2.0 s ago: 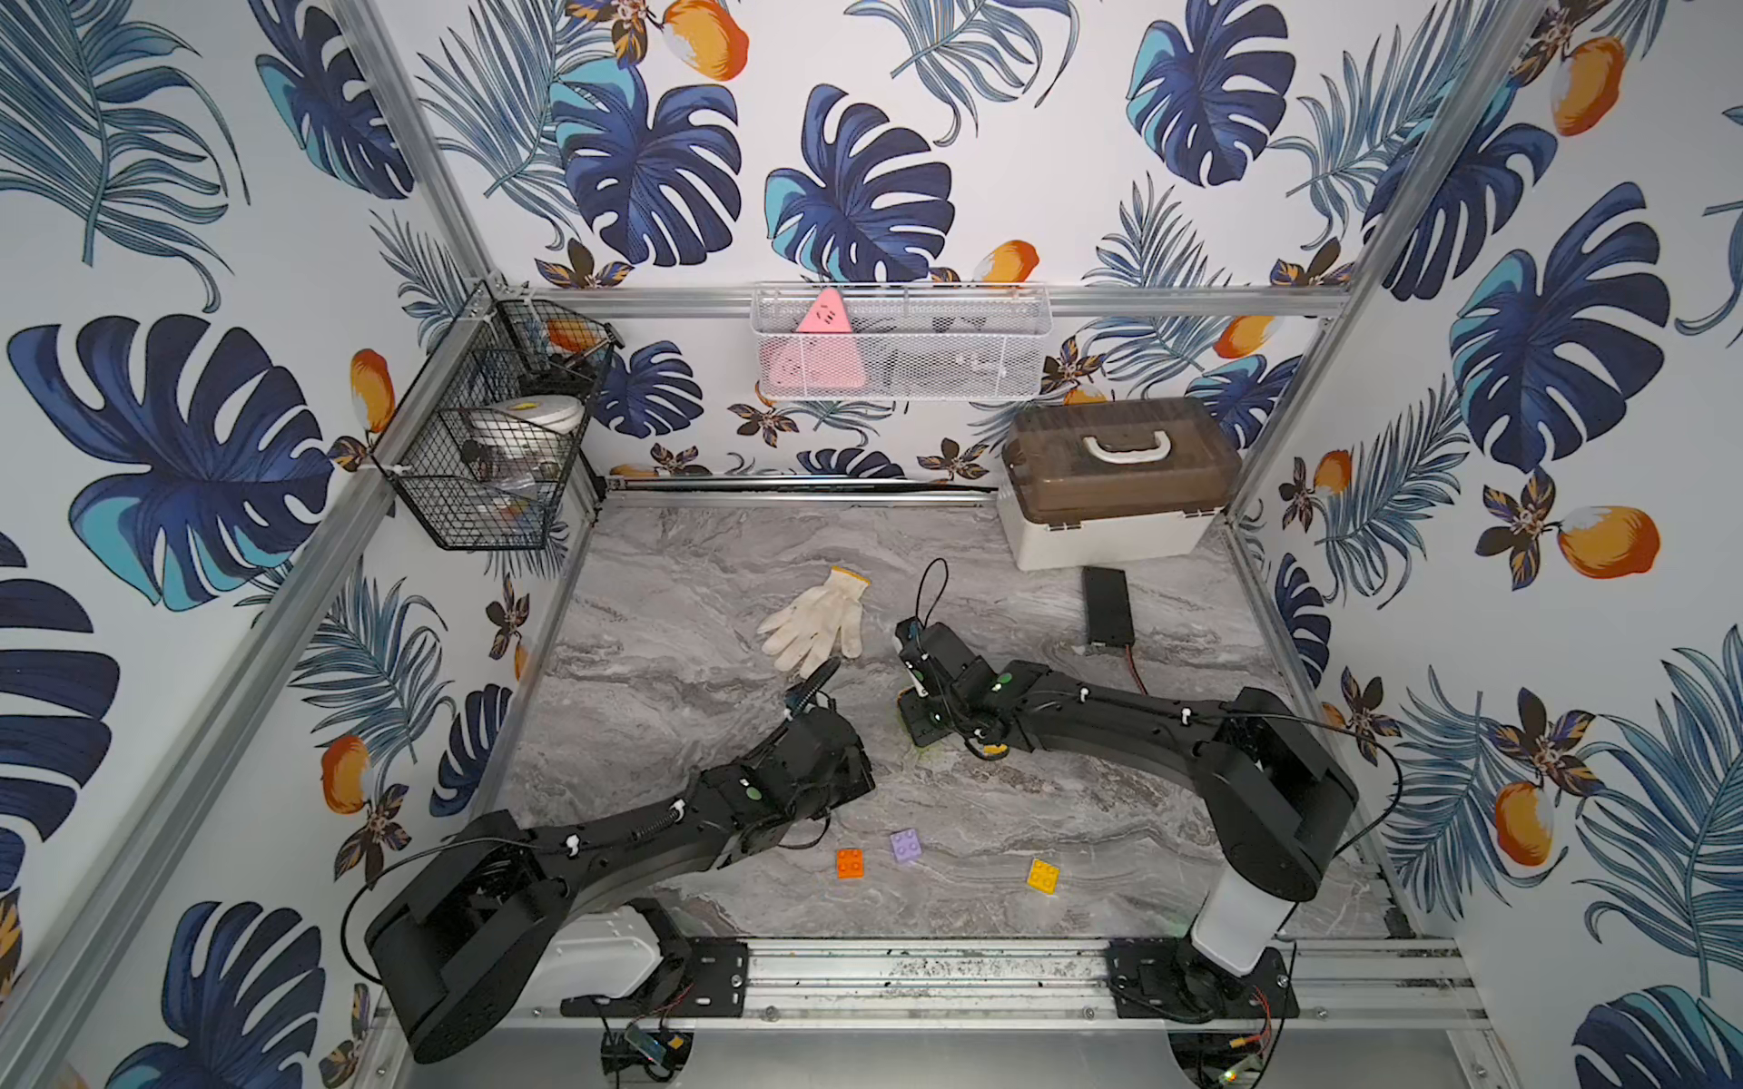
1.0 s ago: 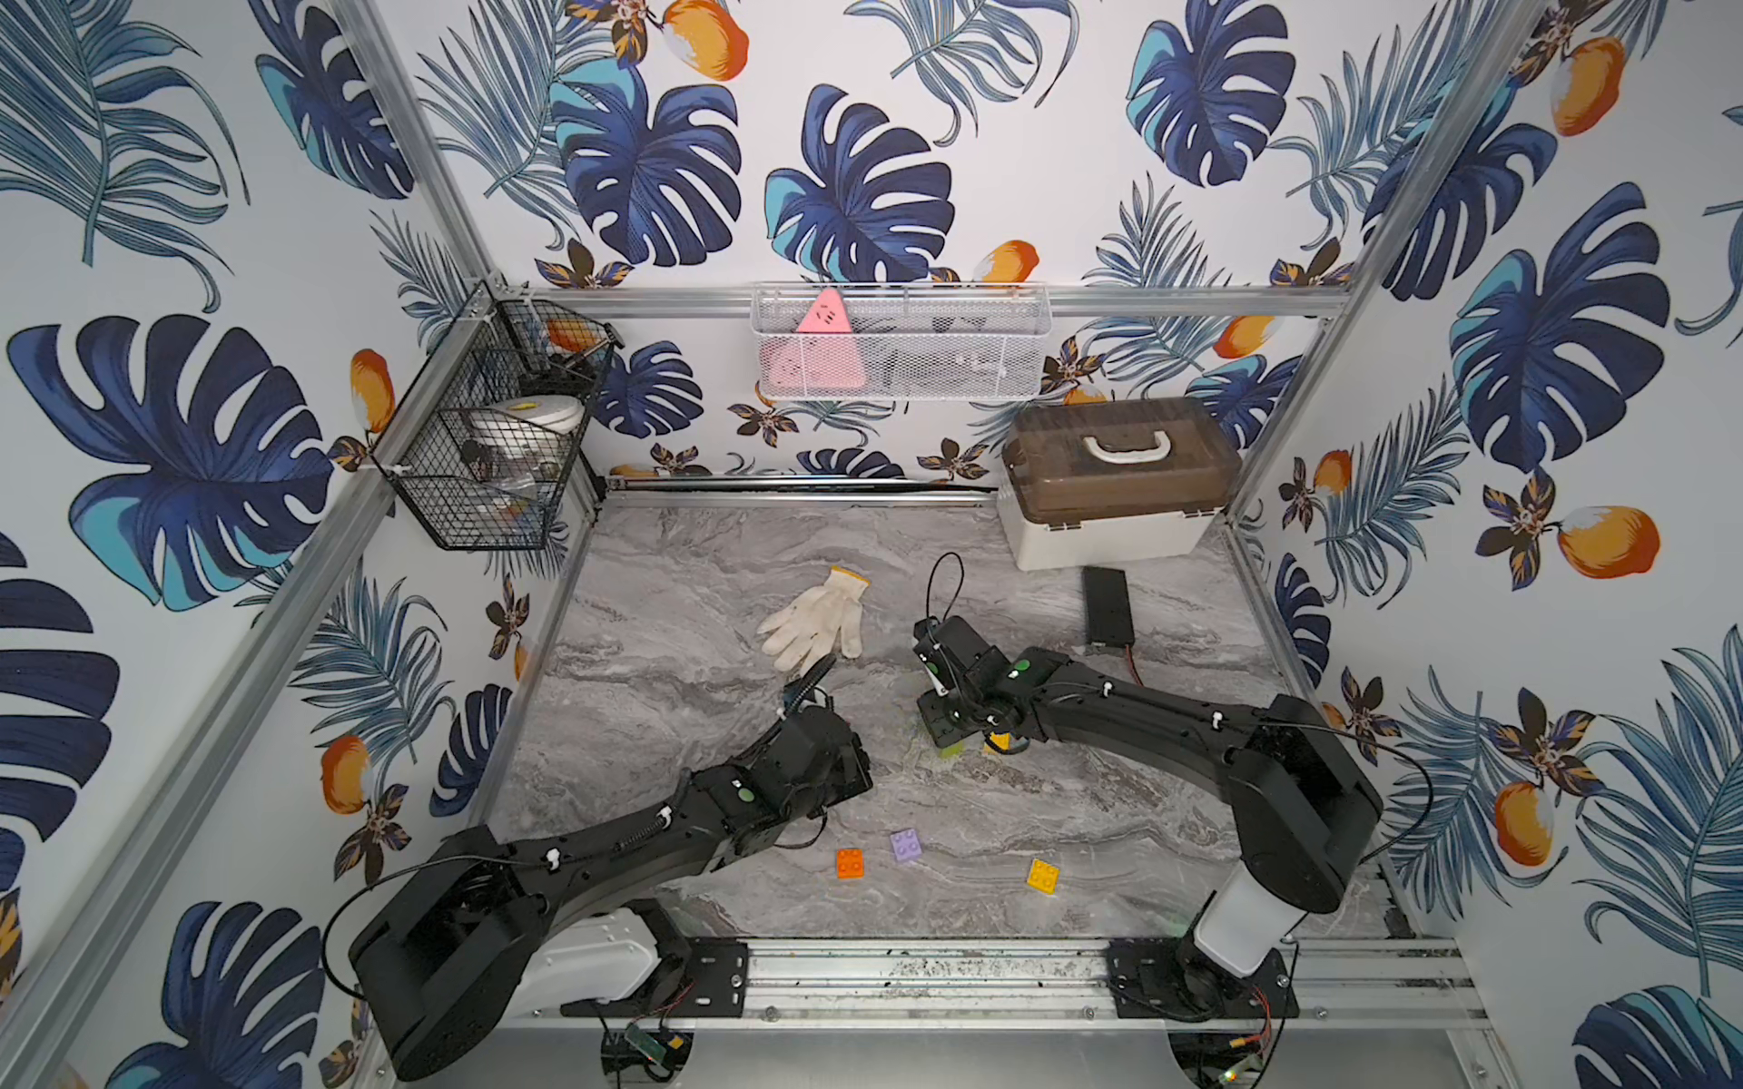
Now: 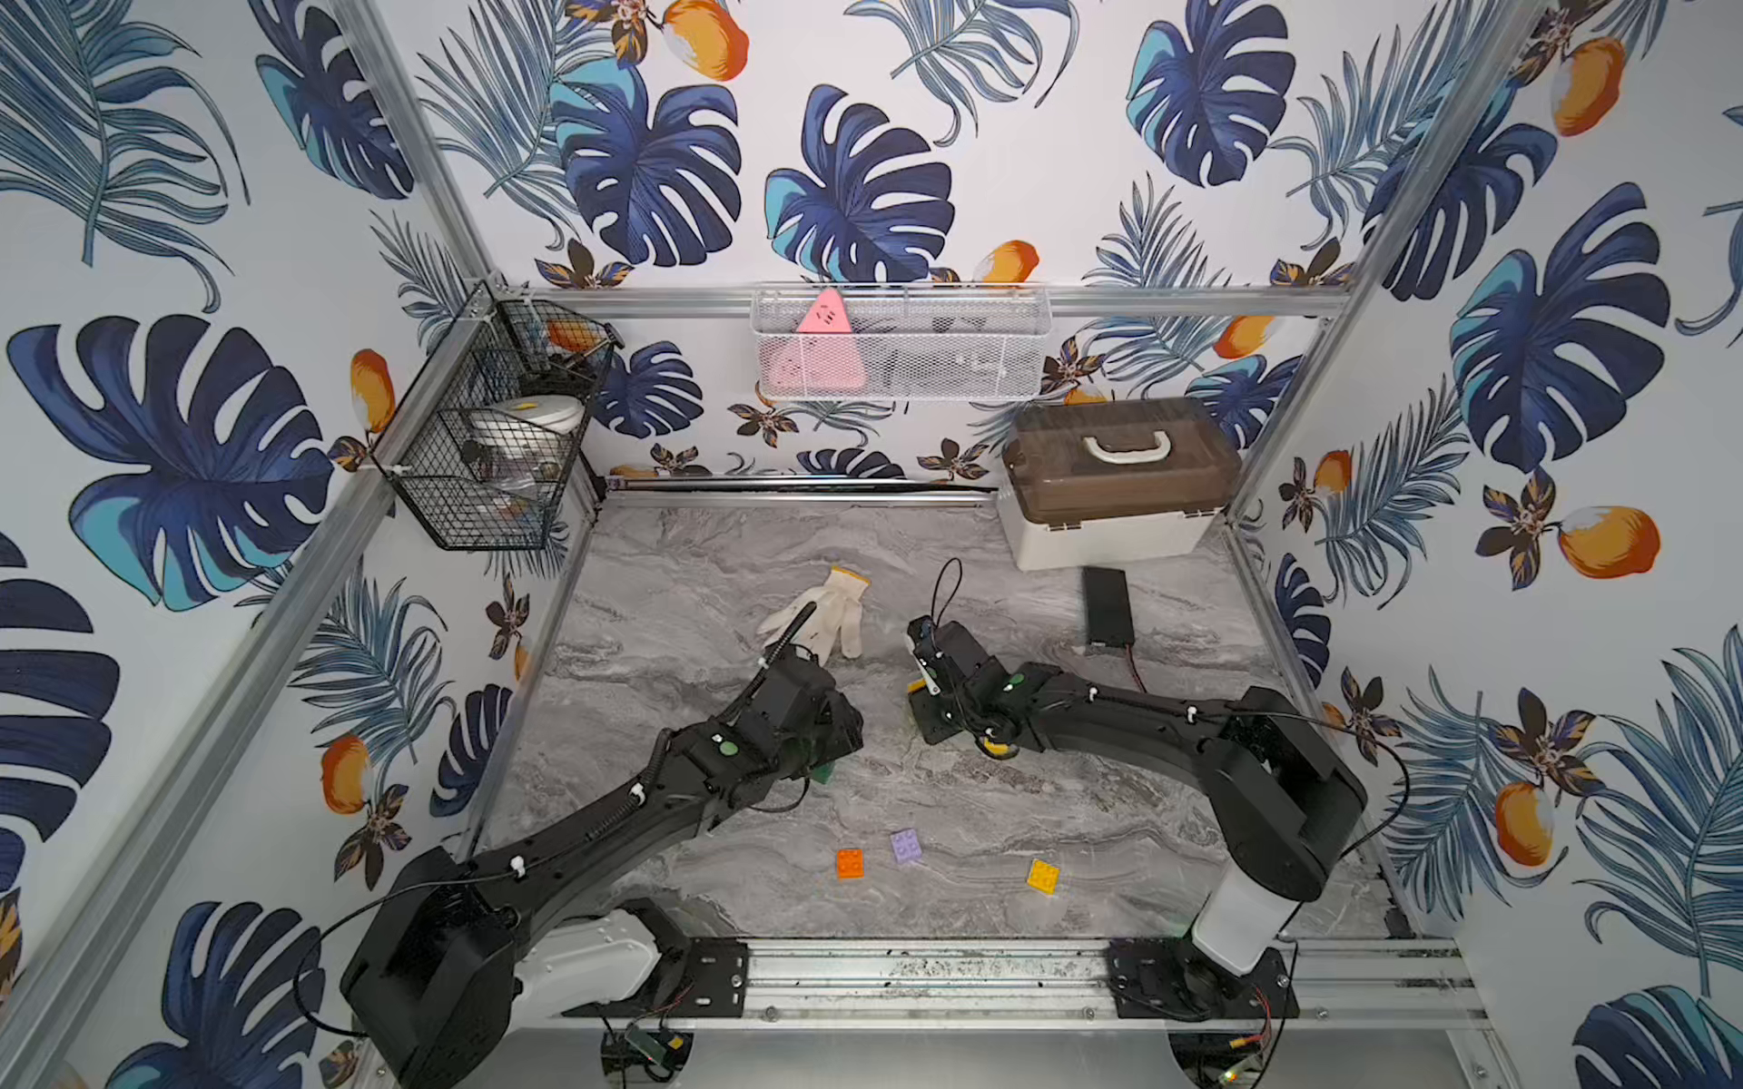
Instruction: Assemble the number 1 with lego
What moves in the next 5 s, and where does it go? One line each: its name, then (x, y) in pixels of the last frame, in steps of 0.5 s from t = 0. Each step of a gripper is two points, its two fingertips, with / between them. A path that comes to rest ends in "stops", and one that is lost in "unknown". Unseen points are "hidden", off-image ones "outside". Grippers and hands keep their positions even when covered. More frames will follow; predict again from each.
dark green lego brick: (814, 765) (814, 765) (814, 765) (814, 765) (814, 765) (814, 765) (822, 748) (839, 710) (870, 706) (901, 699) (911, 696)
robot's left gripper: (827, 732)/(860, 718) (784, 750)/(832, 734) (777, 774)/(807, 753) (780, 769)/(808, 745) (781, 759)/(809, 735) (791, 762)/(811, 747) (809, 731)/(826, 722) (824, 699)/(844, 693) (864, 693)/(885, 691) (899, 677)/(919, 677) (907, 680)/(927, 681)
robot's right gripper: (914, 708)/(939, 696) (922, 694)/(966, 675) (939, 705)/(987, 695) (936, 706)/(987, 699) (935, 704)/(985, 696) (950, 700)/(991, 696) (964, 699)/(975, 700) (948, 714)/(949, 714) (939, 731)/(940, 731) (949, 720)/(949, 720) (987, 704)/(988, 705)

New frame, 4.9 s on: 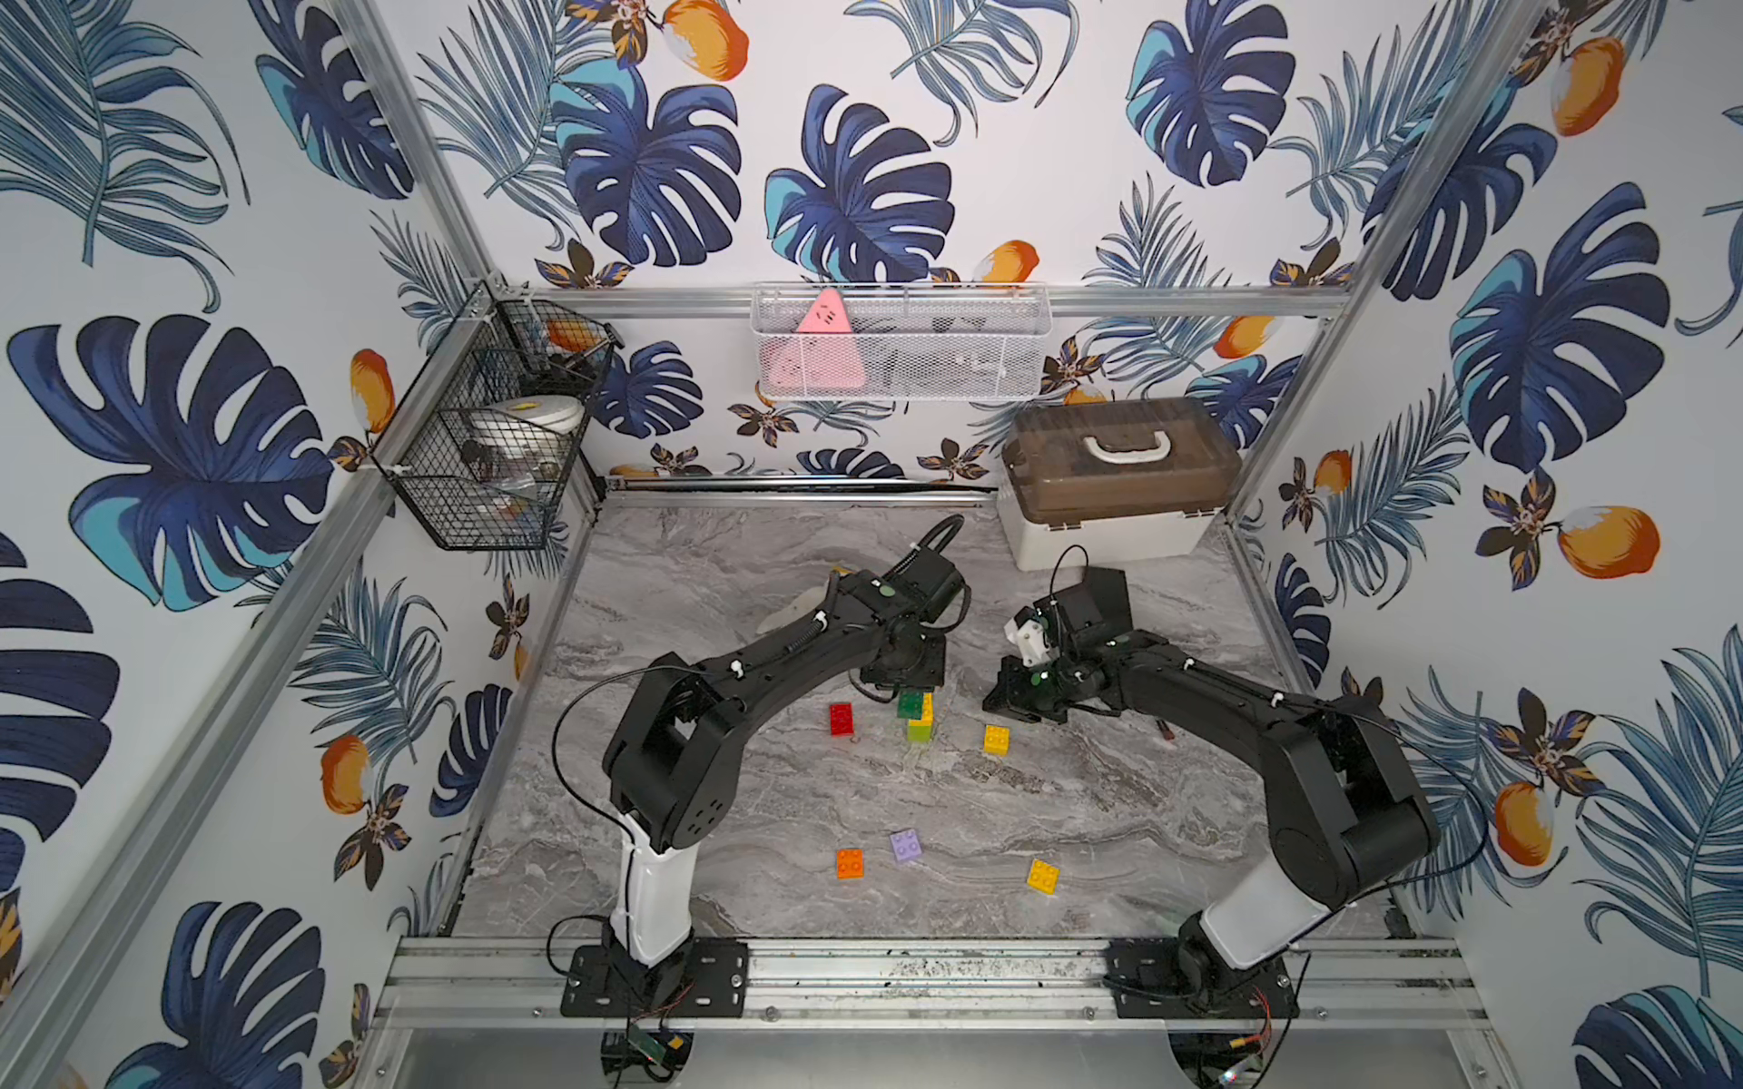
lime green lego block: (920, 719) (920, 719) (920, 719) (920, 719) (920, 719) (920, 719) (920, 719) (920, 719) (920, 719) (930, 693) (939, 666)
long yellow lego brick: (920, 705) (920, 705) (920, 705) (920, 705) (920, 705) (920, 705) (920, 705) (920, 705) (920, 705) (936, 679) (952, 653)
dark green lego brick: (910, 697) (916, 694) (920, 694) (920, 694) (920, 694) (920, 694) (920, 694) (920, 694) (920, 694) (940, 669) (960, 644)
robot's left gripper: (905, 679)/(925, 680) (909, 681)/(929, 680) (912, 679)/(932, 678) (912, 681)/(933, 680) (913, 660)/(955, 656) (802, 713)/(831, 707) (790, 733)/(818, 728) stops
robot's right gripper: (984, 705)/(985, 706) (991, 709)/(992, 709) (993, 709)/(994, 710) (994, 707)/(995, 708) (990, 700)/(1012, 707) (932, 685)/(972, 683) (905, 684)/(946, 682) (903, 694)/(938, 694) (910, 694)/(927, 694) (910, 701)/(931, 701) (937, 653)/(957, 655)

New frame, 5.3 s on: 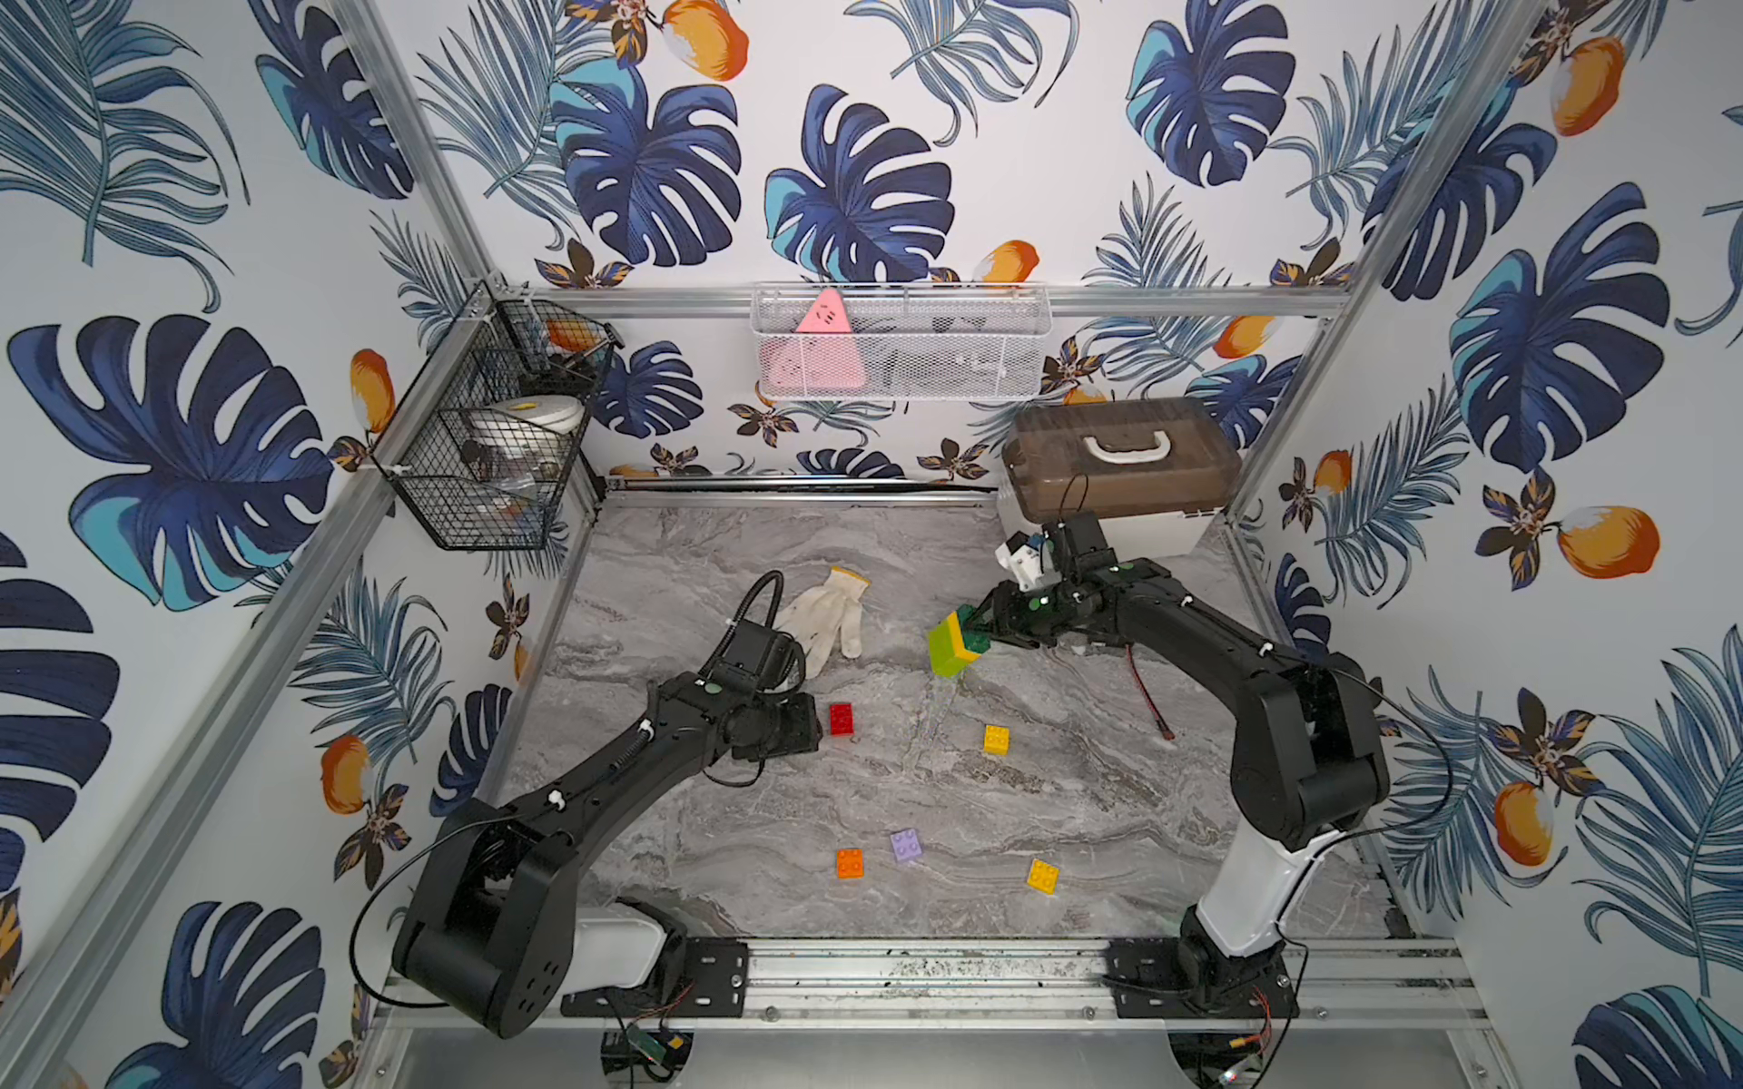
robot's left gripper: (790, 738)/(821, 732) (793, 735)/(825, 730) (796, 733)/(829, 728) (799, 734)/(832, 728) (798, 734)/(832, 728) (807, 693)/(850, 686) (845, 649)/(881, 642) (868, 644)/(898, 636) (883, 661)/(911, 654) stops
robot's right gripper: (966, 627)/(980, 632) (968, 629)/(977, 638) (968, 638)/(975, 648) (969, 650)/(975, 660) (970, 645)/(975, 656) (976, 637)/(982, 648) (971, 639)/(977, 650) (949, 645)/(956, 657) stops

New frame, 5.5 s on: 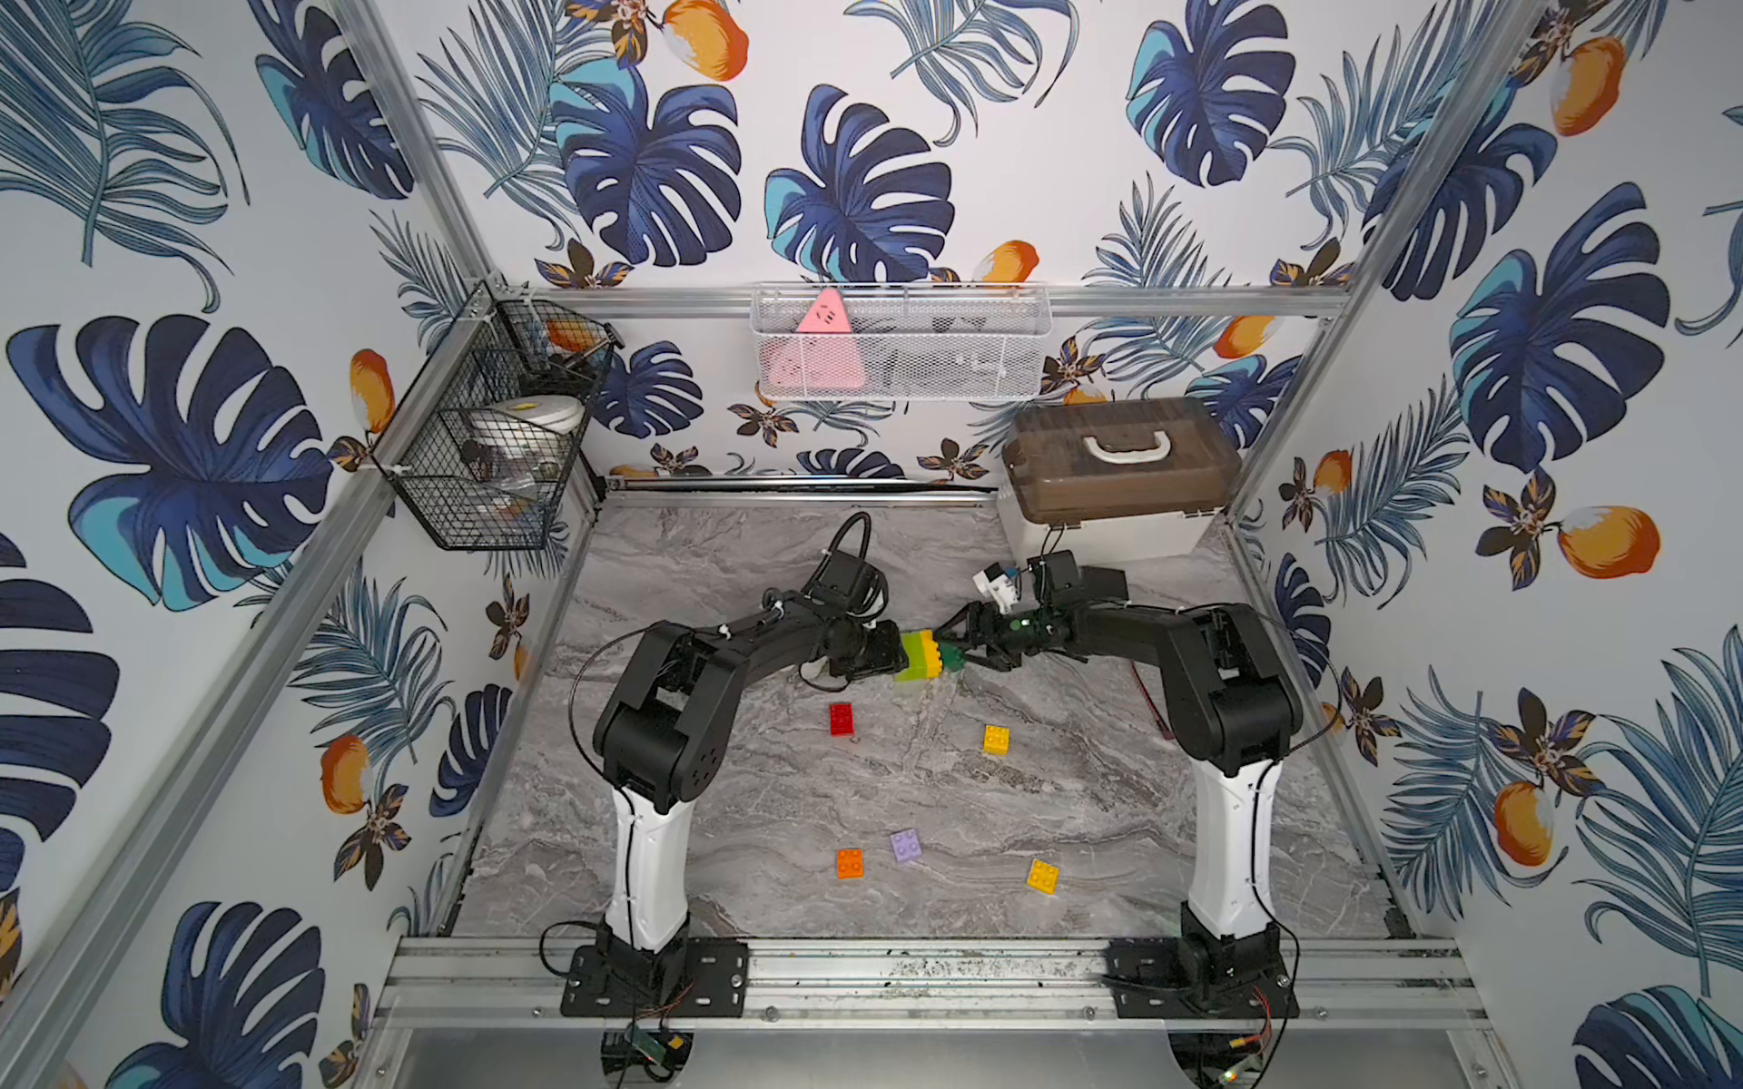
robot's right gripper: (935, 639)/(957, 656) (923, 643)/(947, 655) (923, 648)/(958, 657) (910, 650)/(947, 653) (929, 648)/(968, 659) (981, 642)/(996, 648) (955, 646)/(984, 654) (935, 652)/(959, 653) (937, 655)/(956, 656) (943, 666)/(956, 666) (939, 670)/(963, 667)

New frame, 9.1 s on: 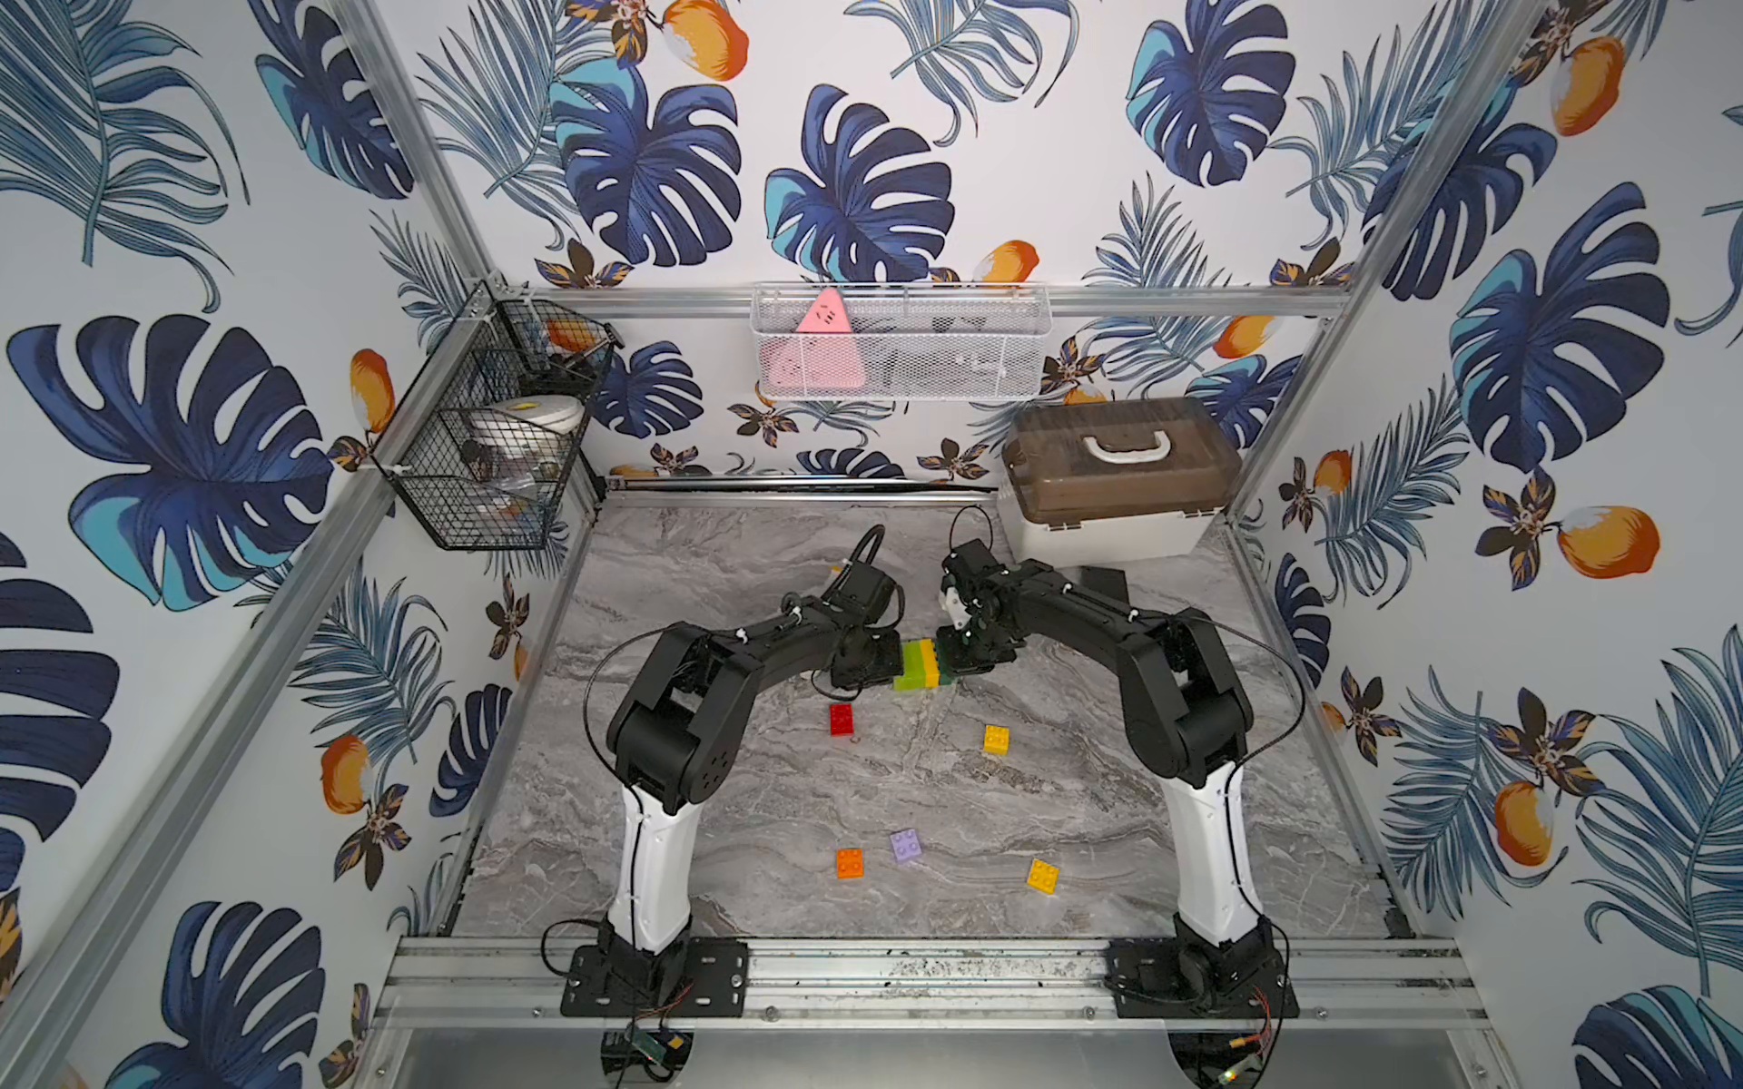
red lego brick: (842, 719) (842, 719) (842, 719) (842, 719) (842, 719) (842, 719) (842, 719) (842, 719) (857, 703) (896, 684) (912, 652)
robot's left gripper: (886, 676)/(893, 674) (887, 671)/(894, 670) (887, 670)/(894, 669) (875, 663)/(890, 662) (835, 645)/(872, 638) (792, 695)/(837, 686) (804, 722)/(847, 714) (830, 718)/(856, 713) (843, 705)/(861, 701) (896, 686)/(908, 677) (909, 645)/(915, 635)
robot's right gripper: (953, 671)/(953, 671) (953, 675)/(953, 674) (948, 680)/(949, 680) (947, 672)/(957, 667) (968, 648)/(999, 643) (989, 715)/(1030, 716) (990, 735)/(1036, 742) (987, 730)/(1030, 737) (969, 725)/(1002, 727) (932, 701)/(945, 703) (930, 669)/(934, 685)

